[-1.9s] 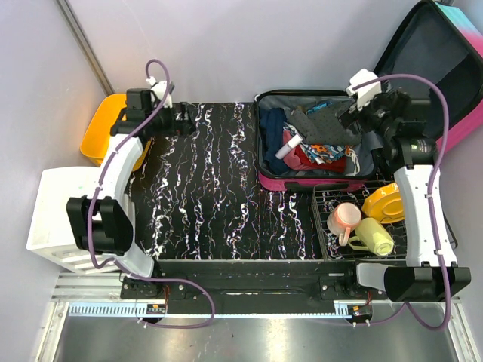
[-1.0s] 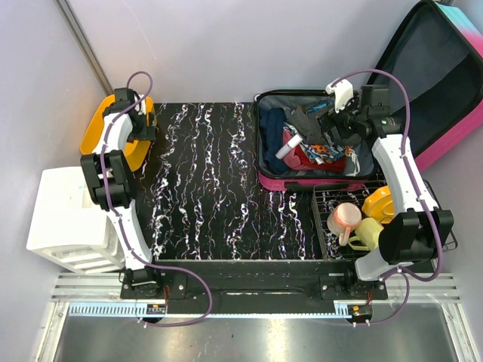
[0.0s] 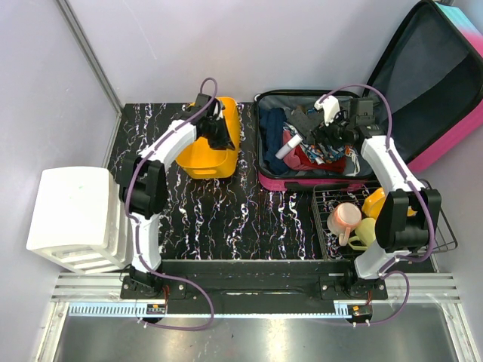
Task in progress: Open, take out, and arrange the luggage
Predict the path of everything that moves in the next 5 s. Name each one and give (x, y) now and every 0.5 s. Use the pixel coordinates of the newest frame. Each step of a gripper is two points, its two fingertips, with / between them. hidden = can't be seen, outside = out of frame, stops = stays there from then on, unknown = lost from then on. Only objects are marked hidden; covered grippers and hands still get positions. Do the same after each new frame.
dark gray garment: (325, 125) (325, 125) (325, 125) (324, 124) (322, 124) (321, 126) (320, 129) (318, 131) (305, 118) (251, 71) (238, 97)
robot's left gripper: (233, 149)/(234, 148) (228, 149)/(244, 141) (226, 128)/(245, 123) (238, 96)/(254, 103) (278, 103)/(283, 126) (298, 105)/(299, 131) (308, 109)/(307, 135) (308, 123)/(307, 129) (293, 101)/(293, 103) (227, 51)/(228, 52) (213, 100)/(214, 101)
robot's right gripper: (316, 146)/(331, 132) (309, 147)/(319, 129) (309, 142)/(316, 128) (315, 132)/(315, 132) (322, 122)/(322, 122) (319, 123)/(319, 123) (315, 132)/(315, 132) (311, 133)/(311, 133) (309, 117)/(324, 94) (322, 98)/(344, 79) (321, 99)/(343, 80)

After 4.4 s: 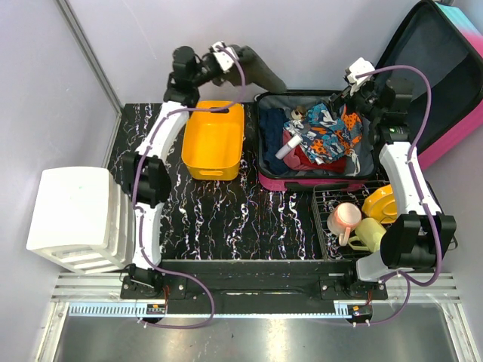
dark gray garment: (253, 68) (240, 94) (227, 119) (217, 141) stops
white and lilac bottle: (289, 146) (289, 146) (289, 146) (289, 146) (289, 146) (289, 146) (289, 146) (289, 146) (291, 145) (284, 135) (260, 134)
robot's left gripper: (238, 55)/(239, 56) (212, 91)/(213, 92) (214, 131)/(214, 133) (219, 152)/(219, 154) (208, 133)/(217, 147) (206, 115)/(220, 130) (207, 114)/(222, 127) (142, 123)/(165, 122) (123, 131)/(151, 135) (214, 121)/(227, 136) (246, 131)/(253, 146)
robot's right gripper: (322, 98)/(344, 79) (321, 99)/(343, 79) (321, 101)/(342, 82) (320, 105)/(340, 86) (313, 130)/(329, 118) (305, 123)/(320, 118) (286, 140)/(298, 139) (291, 142)/(295, 142) (294, 138)/(298, 138) (285, 127)/(290, 125) (250, 131)/(252, 126)

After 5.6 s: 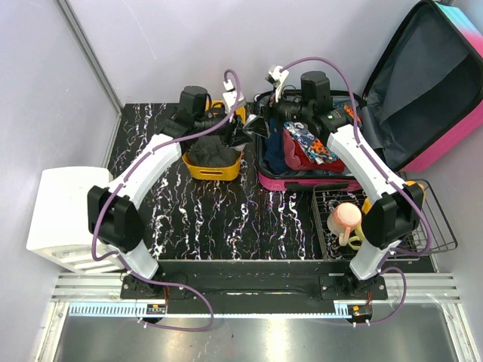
white and lilac bottle: (242, 136) (238, 122) (234, 108) (230, 98) (231, 102) (229, 108) (207, 115) (161, 128) (110, 143) hidden hidden
robot's left gripper: (249, 131)/(252, 138) (236, 99)/(240, 101) (240, 103)/(244, 104) (239, 104)/(243, 104) (234, 104)/(241, 105) (223, 99)/(232, 101) (221, 102)/(225, 102) (151, 105)/(158, 105) (72, 135)/(82, 132) (24, 175)/(36, 169) (13, 172)/(25, 167)
robot's right gripper: (246, 129)/(254, 116) (246, 126)/(257, 112) (234, 123)/(244, 110) (231, 121)/(238, 112) (232, 118)/(235, 114) (232, 126)/(235, 121) (226, 133)/(232, 120) (224, 135)/(233, 116) (221, 131)/(229, 112) (218, 130)/(225, 111) (218, 132)/(224, 114)

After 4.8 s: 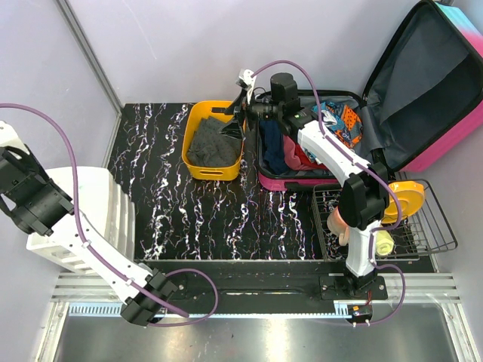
robot's left gripper: (16, 177)/(28, 171) (33, 179)/(43, 174) (11, 168)/(49, 152) (93, 131)/(124, 130) (121, 126)/(148, 129) (122, 123)/(149, 128) (122, 122)/(150, 127) (123, 123)/(150, 127) (158, 110)/(181, 120) (237, 112)/(253, 124) (237, 124)/(253, 134)
robot's right gripper: (218, 132)/(224, 114) (218, 132)/(224, 114) (219, 131)/(226, 114) (261, 103)/(277, 97) (292, 111)/(310, 108) (291, 110)/(308, 110) (292, 112)/(310, 114) (290, 106)/(307, 109) (288, 108)/(305, 110) (294, 112)/(311, 111) (296, 140)/(314, 137)

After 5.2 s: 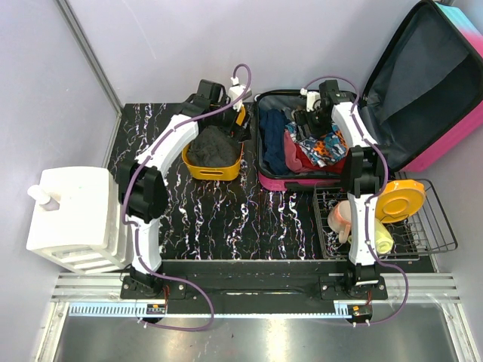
small beige bottle with dark cap: (298, 114) (298, 114) (298, 114) (298, 114) (298, 114) (297, 114) (297, 113) (297, 113) (296, 113) (292, 113) (285, 121)
robot's left gripper: (236, 125)/(251, 137) (228, 123)/(243, 135) (224, 123)/(239, 134) (218, 121)/(235, 131) (214, 122)/(231, 132) (209, 120)/(226, 130) (206, 123)/(224, 133) (204, 122)/(222, 132) (203, 121)/(221, 131) (198, 123)/(217, 133) (193, 127)/(212, 137)
robot's right gripper: (299, 143)/(315, 139) (299, 124)/(316, 120) (294, 108)/(311, 111) (292, 106)/(309, 110) (293, 116)/(308, 119) (293, 106)/(307, 112) (293, 107)/(306, 114) (295, 109)/(305, 114) (294, 110)/(305, 113) (293, 108)/(304, 107) (283, 121)/(291, 114)

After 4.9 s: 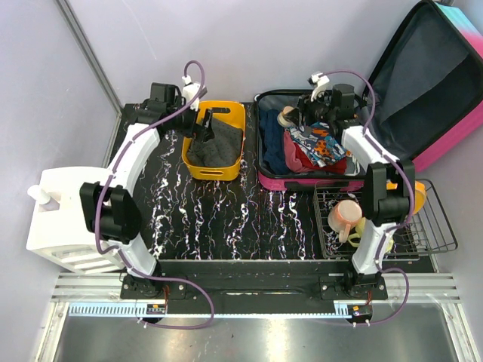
small beige bottle with dark cap: (288, 117) (270, 150) (253, 183) (242, 204) (242, 204) (242, 204) (242, 204) (242, 204) hidden hidden hidden
robot's left gripper: (194, 127)/(213, 136) (187, 132)/(207, 140) (176, 139)/(198, 147) (175, 154)/(195, 164) (196, 163)/(210, 181) (235, 179)/(240, 200) (243, 188)/(244, 210) (244, 194)/(244, 210) (235, 187)/(238, 200) (159, 159)/(172, 170) (77, 195)/(100, 198)
robot's right gripper: (286, 116)/(295, 111) (256, 166)/(257, 153) (241, 202)/(238, 189) (244, 213)/(238, 193) (253, 168)/(257, 143) (304, 111)/(323, 100) (305, 112)/(325, 102) (305, 114)/(324, 105) (303, 114)/(322, 106) (295, 119)/(309, 111) (283, 112)/(294, 103)

